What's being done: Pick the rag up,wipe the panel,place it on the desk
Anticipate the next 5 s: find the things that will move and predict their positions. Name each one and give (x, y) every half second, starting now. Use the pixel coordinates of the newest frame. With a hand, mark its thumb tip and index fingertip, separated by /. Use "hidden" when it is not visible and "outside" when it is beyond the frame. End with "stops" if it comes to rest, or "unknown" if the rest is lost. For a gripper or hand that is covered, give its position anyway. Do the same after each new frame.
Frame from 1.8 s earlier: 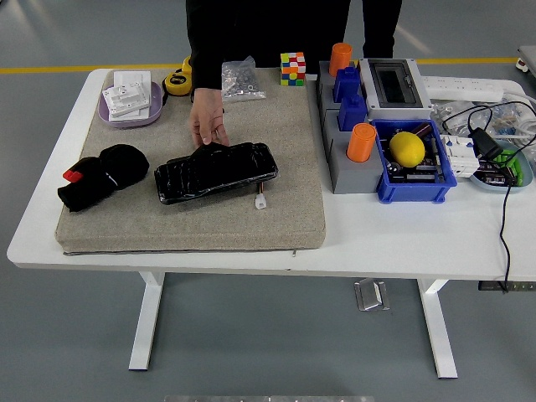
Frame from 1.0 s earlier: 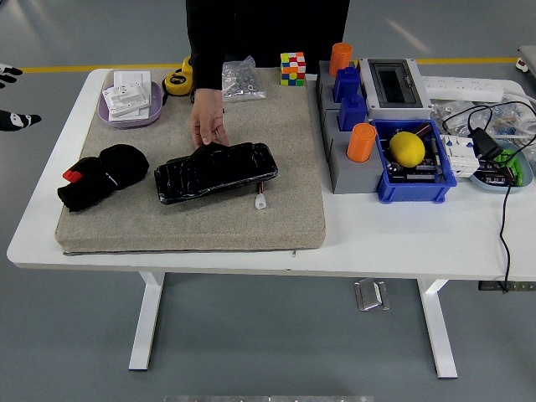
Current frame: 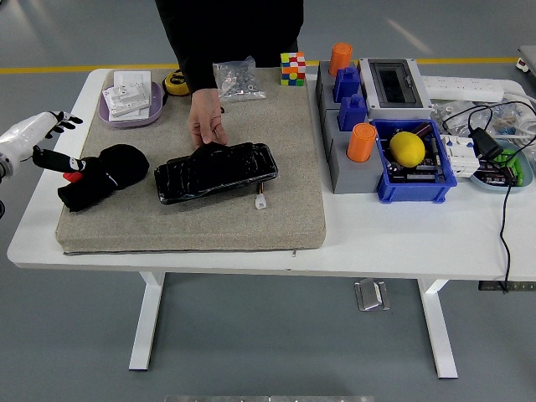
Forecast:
black rag with red tag: (104, 176) (104, 176) (104, 176) (104, 176) (104, 176) (104, 178) (104, 179) (103, 181) (96, 178) (86, 163) (106, 167)
left hand (white and black robot hand): (93, 167)/(82, 121) (108, 174)/(99, 131) (114, 179)/(104, 137) (112, 187)/(107, 148) (113, 189)/(107, 152) (111, 187)/(103, 159) (112, 187)/(103, 161) (112, 186)/(102, 162) (106, 182)/(94, 160) (92, 167)/(80, 146) (112, 171)/(103, 148)

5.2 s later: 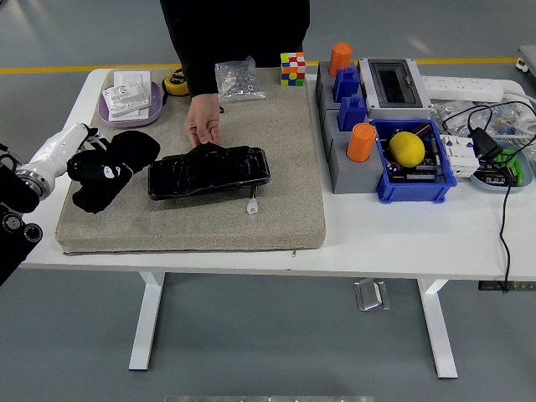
black rag with red tag: (114, 168) (138, 174) (156, 176) (174, 174) (193, 173) (215, 173) (220, 175) (200, 175) (179, 176) (158, 179) (139, 180)
glossy black panel with connector: (209, 172) (199, 174) (199, 174) (200, 174) (200, 174) (187, 177) (187, 178) (186, 179) (185, 180) (183, 180) (179, 179)
left hand (white and black robot hand): (121, 173)/(111, 149) (147, 178)/(137, 152) (165, 179)/(157, 153) (183, 178)/(174, 152) (202, 176)/(196, 149) (224, 177)/(219, 151) (229, 180)/(224, 154) (207, 181)/(201, 153) (184, 184)/(178, 156) (163, 188)/(156, 159) (144, 189)/(135, 160)
hand (human hand) on the right: (204, 142)/(196, 148) (194, 144)/(186, 149) (194, 144)/(186, 149) (194, 144)/(186, 149) (194, 144)/(186, 149) (183, 147)/(176, 151) (183, 147)/(175, 152) (183, 147)/(176, 152) (182, 147)/(175, 152) stops

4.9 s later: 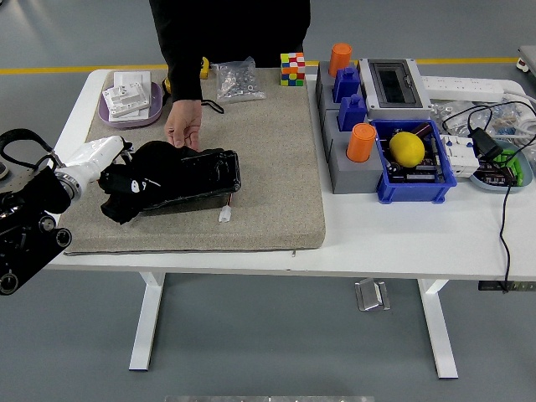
black rag with red tag: (142, 180) (129, 181) (123, 182) (116, 182) (112, 182) (134, 180) (161, 182) (181, 182) (200, 183) (205, 183) (213, 180)
left hand (white and black robot hand): (147, 188)/(137, 160) (135, 190)/(125, 161) (128, 189)/(119, 162) (122, 188)/(113, 160) (118, 188)/(109, 160) (142, 187)/(135, 158) (170, 190)/(164, 159) (191, 191)/(189, 161) (209, 192)/(209, 162) (215, 190)/(215, 161) (222, 188)/(222, 159)

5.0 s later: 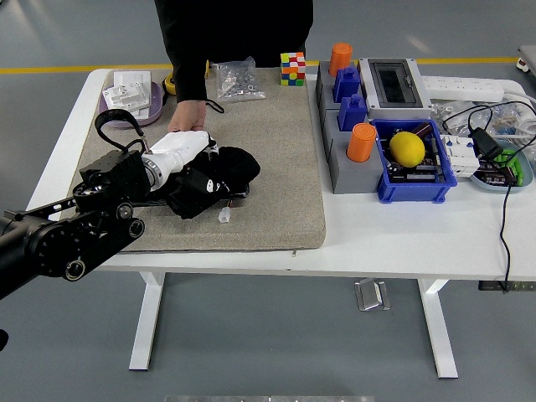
black rag with red tag: (213, 180) (201, 180) (173, 179) (152, 180) (134, 181) (119, 179) (119, 176) (143, 174) (172, 175) (194, 175) (210, 176)
left hand (white and black robot hand): (222, 188)/(222, 159) (209, 188)/(209, 159) (181, 188)/(178, 157) (160, 190)/(155, 160) (141, 190)/(136, 160) (126, 187)/(121, 157) (128, 184)/(123, 154) (155, 184)/(152, 153) (183, 185)/(184, 153) (204, 186)/(206, 154) (218, 189)/(222, 156)

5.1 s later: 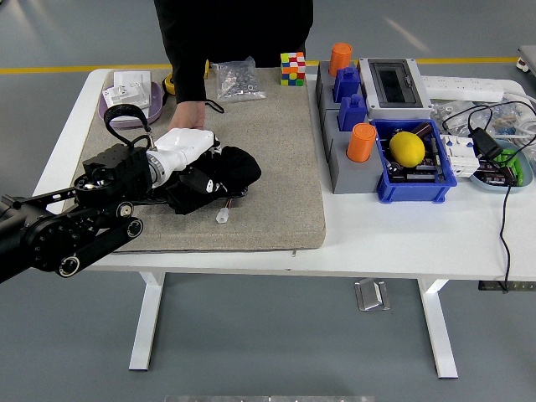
black rag with red tag: (213, 177) (204, 177) (184, 179) (168, 179) (143, 177) (125, 178) (102, 176) (76, 173) (73, 177) (87, 183) (94, 186)
glossy black panel with connector: (186, 178) (186, 179) (184, 181) (184, 181) (181, 180) (180, 178) (182, 178) (184, 178) (185, 177) (189, 175) (197, 171)
left hand (white and black robot hand): (221, 189)/(225, 157) (212, 188)/(215, 156) (193, 191)/(197, 158) (177, 190)/(180, 158) (152, 188)/(154, 156) (134, 188)/(135, 156) (111, 186)/(111, 155) (86, 181)/(83, 151) (82, 185)/(74, 156) (98, 190)/(88, 163) (105, 193)/(94, 165)
hand (human hand) on the right: (186, 149)/(178, 152) (185, 149)/(177, 152) (183, 149)/(176, 153) (183, 149)/(176, 153) (182, 148)/(175, 152) (181, 148)/(174, 152) (183, 148)/(175, 152) (186, 148)/(177, 152) (187, 148)/(178, 151) (191, 145)/(182, 149) (196, 142)/(186, 147)

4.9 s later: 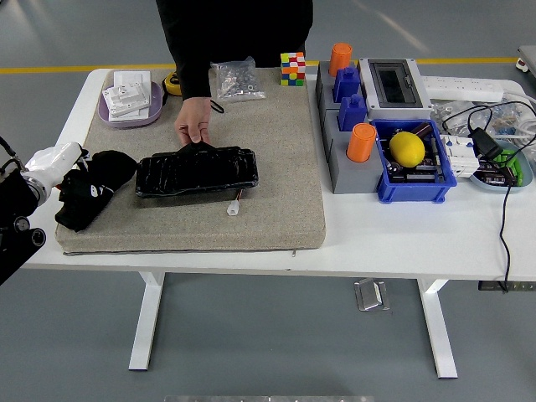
left hand (white and black robot hand): (105, 193)/(94, 166) (108, 193)/(97, 164) (108, 188)/(98, 164) (107, 188)/(99, 162) (104, 188)/(94, 160) (105, 169)/(95, 142) (105, 122)/(83, 91) (96, 86)/(74, 57) (93, 66)/(72, 38) (94, 81)/(75, 52) (93, 95)/(75, 66)

